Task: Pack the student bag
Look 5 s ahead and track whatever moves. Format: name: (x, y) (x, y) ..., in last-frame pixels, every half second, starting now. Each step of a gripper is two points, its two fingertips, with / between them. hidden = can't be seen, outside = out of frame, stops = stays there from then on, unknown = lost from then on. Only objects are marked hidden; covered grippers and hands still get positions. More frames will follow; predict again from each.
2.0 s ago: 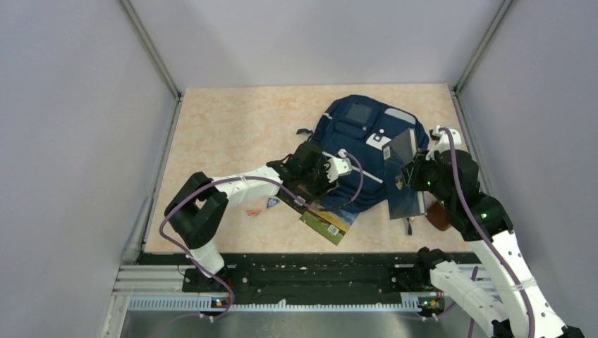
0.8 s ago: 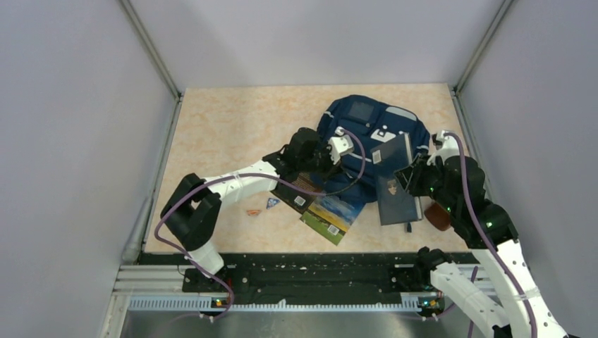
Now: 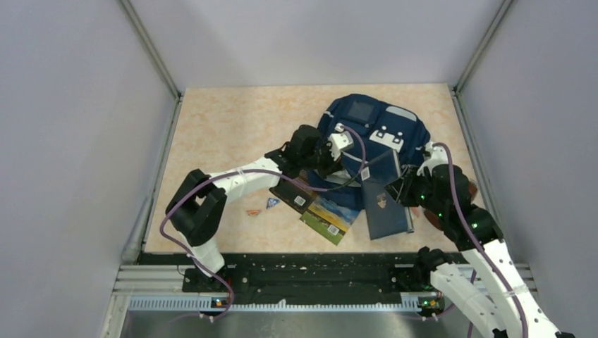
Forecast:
navy backpack: (369, 151) (366, 147) (364, 147) (355, 151) (348, 151) (342, 151) (338, 150) stops
dark blue hardcover book: (386, 194) (364, 199) (355, 189) (357, 167) (350, 156) (342, 148) (336, 143) (337, 145) (337, 147) hidden hidden
robot's left gripper: (344, 166)/(344, 166) (347, 119)/(347, 119) (348, 107)/(348, 107) (336, 110)/(336, 110) (322, 114)/(322, 114) (321, 118)/(321, 118) (315, 117)/(315, 117) (313, 115)/(313, 115) (315, 119)/(315, 119) (312, 141)/(312, 141) (290, 146)/(305, 154)
robot's right gripper: (387, 185)/(390, 186) (366, 190)/(369, 190) (361, 179)/(363, 181) (369, 155)/(371, 158) (360, 143)/(362, 145) (354, 130)/(356, 133) (355, 127)/(366, 138) (368, 127)/(383, 137) (367, 135)/(389, 140) (373, 157)/(394, 160) (367, 166)/(384, 173)

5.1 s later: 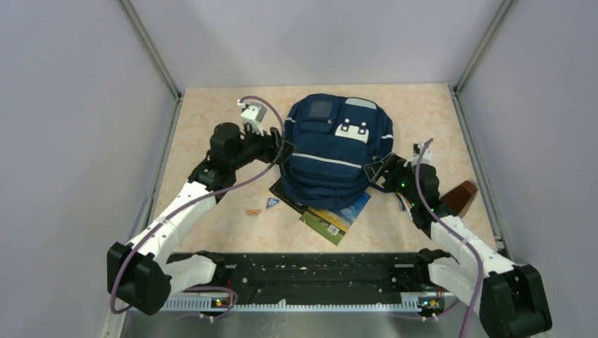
navy backpack: (335, 150) (335, 150) (335, 150) (335, 150) (336, 142) (338, 121) (338, 121) (339, 120) (340, 120) (339, 122) (336, 130)
robot's left gripper: (279, 141)/(296, 146) (264, 148)/(277, 143) (269, 146)/(276, 141) (265, 147)/(275, 145) (265, 149)/(277, 150) (272, 144)/(284, 147) (275, 114)/(287, 119) (289, 117)/(299, 123) (293, 124)/(303, 127) (302, 139)/(302, 139) (304, 153)/(305, 153)
robot's right gripper: (366, 166)/(383, 173) (360, 171)/(376, 179) (355, 173)/(371, 181) (353, 174)/(368, 182) (367, 162)/(367, 162) (372, 137)/(372, 137) (371, 137)/(372, 137) (378, 130)/(379, 130) (379, 131)/(380, 131) (382, 129)/(383, 130) (382, 125)/(391, 130)

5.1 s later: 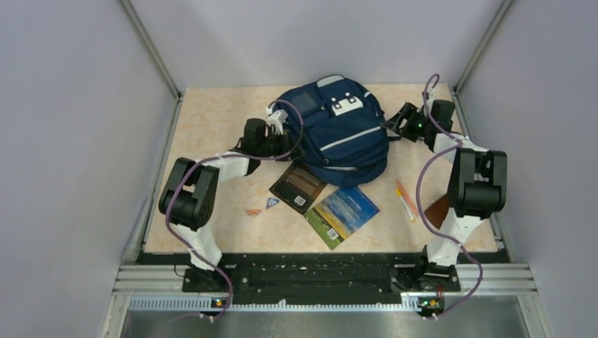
navy backpack: (335, 131) (329, 138) (326, 141) (327, 139) (327, 139) (327, 139) (327, 139) (327, 139) (326, 141) stops
black and brown book: (300, 185) (300, 186) (299, 191) (299, 191) (299, 191) (299, 191) (299, 191) (299, 191) (298, 193) (296, 196) (295, 198)
robot's left gripper: (303, 153)/(304, 153) (299, 163)/(300, 163) (297, 171)/(299, 171) (287, 171)/(297, 172) (290, 182)/(298, 183) (293, 178)/(301, 180) (298, 176)/(301, 177) (304, 182)/(304, 182) (323, 194)/(323, 194) (347, 202)/(347, 202) (341, 205)/(351, 209)
robot's right gripper: (384, 125)/(395, 131) (369, 163)/(385, 171) (360, 182)/(366, 185) (366, 174)/(367, 174) (366, 174)/(367, 174) (366, 173)/(367, 173) (366, 173)/(366, 173) (366, 173)/(366, 173) (368, 174)/(368, 175) (371, 173)/(371, 173) (366, 173)/(380, 177)

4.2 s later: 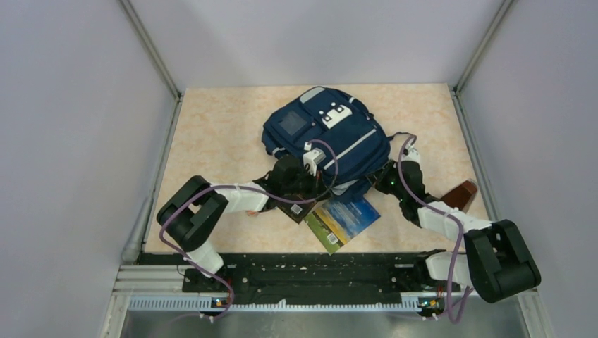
navy backpack: (326, 143) (325, 144) (324, 145) (323, 146) (323, 146) (322, 145) (319, 142) (312, 142) (307, 142) stops
black and brown book: (297, 194) (296, 197) (294, 199) (293, 201) stops
robot's left gripper: (334, 196)/(334, 196) (351, 203)/(351, 203) (326, 202)/(340, 206) (299, 198)/(313, 194) (303, 191)/(315, 183) (307, 189)/(314, 185) (303, 177)/(303, 177) (277, 168)/(277, 168) (265, 146)/(280, 151) (322, 183)/(328, 196) (340, 185)/(342, 190)
robot's right gripper: (368, 175)/(369, 175) (372, 173)/(373, 173) (367, 175)/(385, 178) (338, 203)/(353, 201) (332, 203)/(345, 204) (332, 200)/(339, 201) (336, 193)/(337, 193) (348, 187)/(349, 188) stops

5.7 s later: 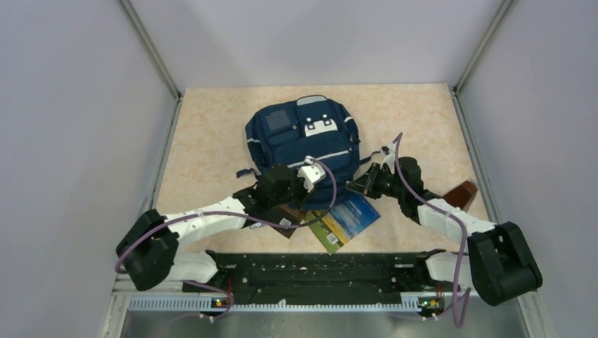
navy backpack: (303, 150) (296, 154) (285, 153) (283, 155) stops
robot's left gripper: (314, 190)/(314, 190) (283, 188)/(283, 188) (271, 184)/(271, 184) (264, 186)/(281, 193) (284, 181)/(299, 190) (285, 174)/(301, 187) (282, 172)/(298, 186) (282, 172)/(298, 185) (282, 172)/(298, 185) (287, 176)/(297, 185) (295, 180)/(295, 180)
robot's right gripper: (348, 185)/(348, 185) (350, 176)/(350, 176) (340, 159)/(341, 159) (354, 143)/(367, 146) (327, 144)/(337, 145) (324, 147)/(332, 148) (322, 148)/(332, 148) (323, 143)/(328, 144) (320, 147)/(327, 149) (320, 150)/(324, 151) (326, 153)/(326, 153)

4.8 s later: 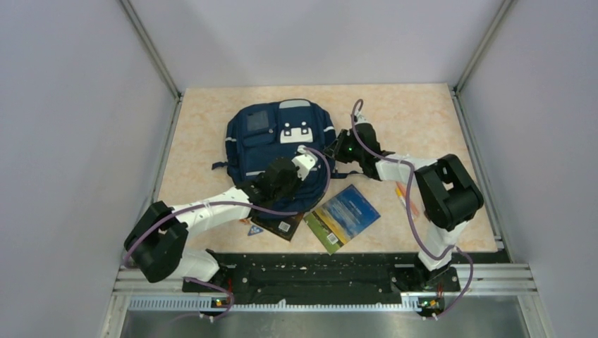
navy backpack: (281, 157) (280, 155) (279, 153) (278, 151) (278, 151) (278, 151) (278, 151) (278, 150) (278, 149) (277, 146) (275, 142)
robot's left gripper: (294, 180)/(296, 182) (296, 178)/(296, 178) (299, 170)/(299, 170) (295, 162)/(295, 162) (294, 160)/(294, 160) (294, 159)/(294, 159) (294, 154)/(294, 154) (297, 153)/(297, 153) (299, 152)/(299, 152) (292, 142)/(292, 142) (289, 138)/(289, 138)
robot's right gripper: (324, 152)/(325, 152) (328, 155)/(328, 155) (328, 170)/(328, 170) (328, 152)/(337, 147) (326, 152)/(334, 144) (326, 144)/(326, 143) (326, 152)/(326, 152) (316, 177)/(316, 177) (295, 188)/(295, 188) (269, 182)/(269, 182) (269, 189)/(276, 179)

